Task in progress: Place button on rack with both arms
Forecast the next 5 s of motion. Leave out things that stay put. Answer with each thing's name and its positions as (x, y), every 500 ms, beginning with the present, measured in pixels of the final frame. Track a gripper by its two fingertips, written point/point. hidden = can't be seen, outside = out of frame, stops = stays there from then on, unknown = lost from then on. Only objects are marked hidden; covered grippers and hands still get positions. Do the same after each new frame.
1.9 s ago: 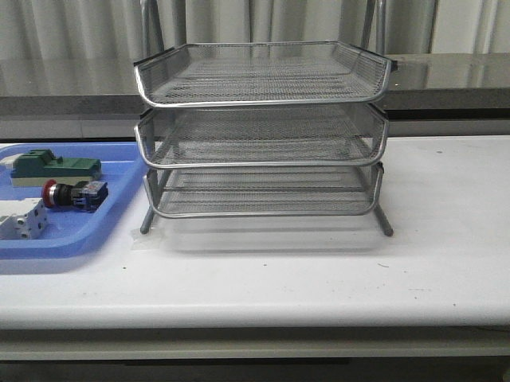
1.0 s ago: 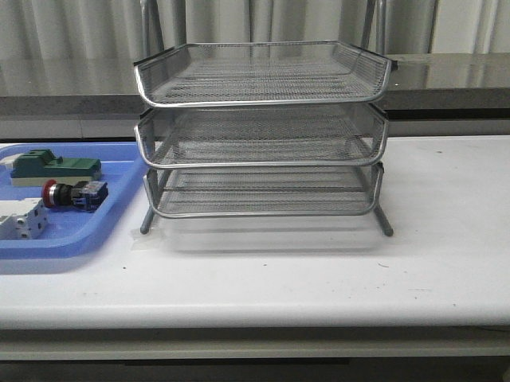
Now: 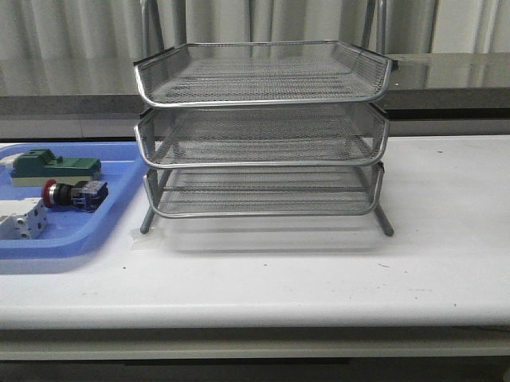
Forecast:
silver mesh tray: (261, 136) (261, 136) (261, 136) (261, 136) (261, 136) (261, 135) (261, 139) (264, 158) (263, 174) (261, 178) (261, 178)
robot's right gripper: outside outside (433, 110)/(453, 138) (380, 146)/(397, 170) (356, 146)/(371, 168) (341, 158)/(348, 170) (341, 167)/(348, 178) (368, 197)/(376, 209) (392, 213)/(402, 227) (381, 228)/(412, 265) (442, 265)/(484, 292)

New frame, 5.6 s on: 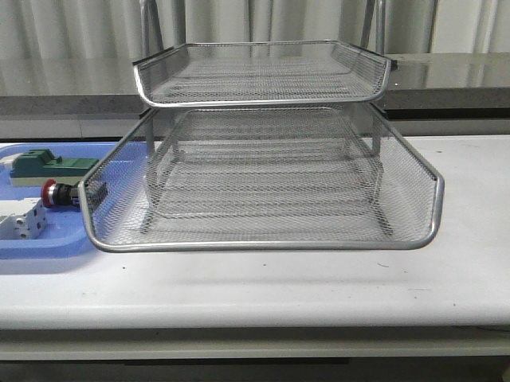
robot's left gripper: outside outside outside outside outside outside outside outside outside outside outside/(16, 85)

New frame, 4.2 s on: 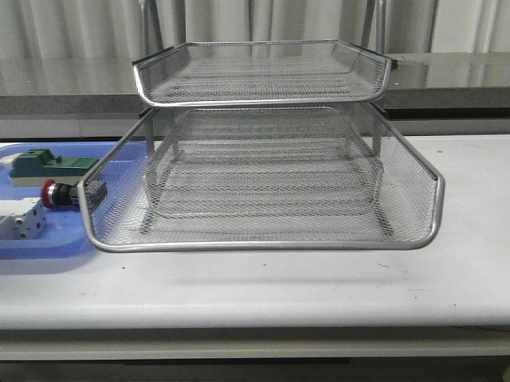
red-capped push button: (75, 195) (75, 195) (75, 195) (75, 195) (75, 195) (75, 195) (75, 192) (75, 187) (76, 182) (76, 148) (56, 82)
robot's left gripper: outside outside (20, 90)/(39, 111) (54, 154)/(58, 177) (84, 171)/(83, 198) (88, 188)/(86, 216) (88, 188)/(86, 215) (87, 193)/(85, 216) (88, 195)/(86, 208) (89, 149)/(86, 159) (75, 98)/(75, 107)

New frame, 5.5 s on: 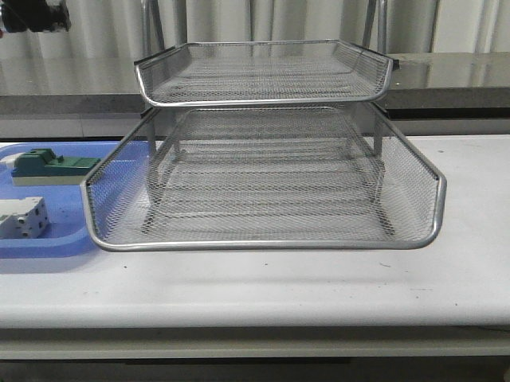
red-capped push button: (33, 17) (74, 44) (154, 93) (233, 143) (241, 168) (244, 178) stops
robot's left gripper: (40, 15)/(44, 24) outside (142, 40)/(139, 48) (260, 132)/(263, 147) (263, 166)/(267, 185) (263, 163)/(270, 194) (256, 72)/(269, 86) outside outside outside outside

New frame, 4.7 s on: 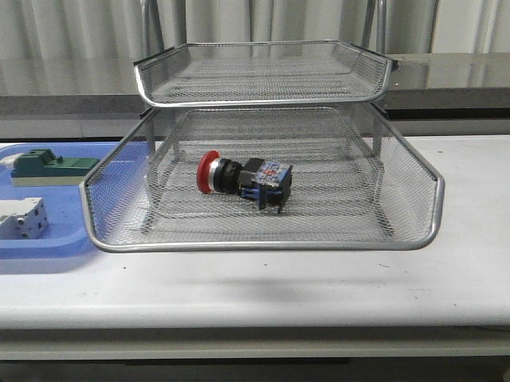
red-capped push button: (244, 179) (244, 179) (244, 179) (244, 179) (244, 179) (244, 179) (244, 179) (244, 179) (246, 176) (251, 146) (251, 132)
silver mesh tray: (261, 178) (261, 178) (261, 178) (261, 178) (261, 178) (261, 178) (261, 178) (261, 178) (262, 176) (262, 150) (261, 138)
robot's right gripper: outside outside outside outside outside outside (451, 221)/(451, 221) (343, 308)/(343, 308) (293, 280)/(293, 280) (284, 227)/(284, 227) (280, 183)/(280, 183)

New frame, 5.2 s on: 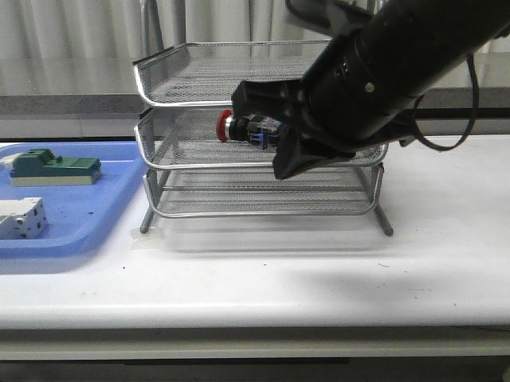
robot's right gripper: (277, 174)/(277, 174) (373, 82)/(373, 82) outside outside outside outside outside outside stops

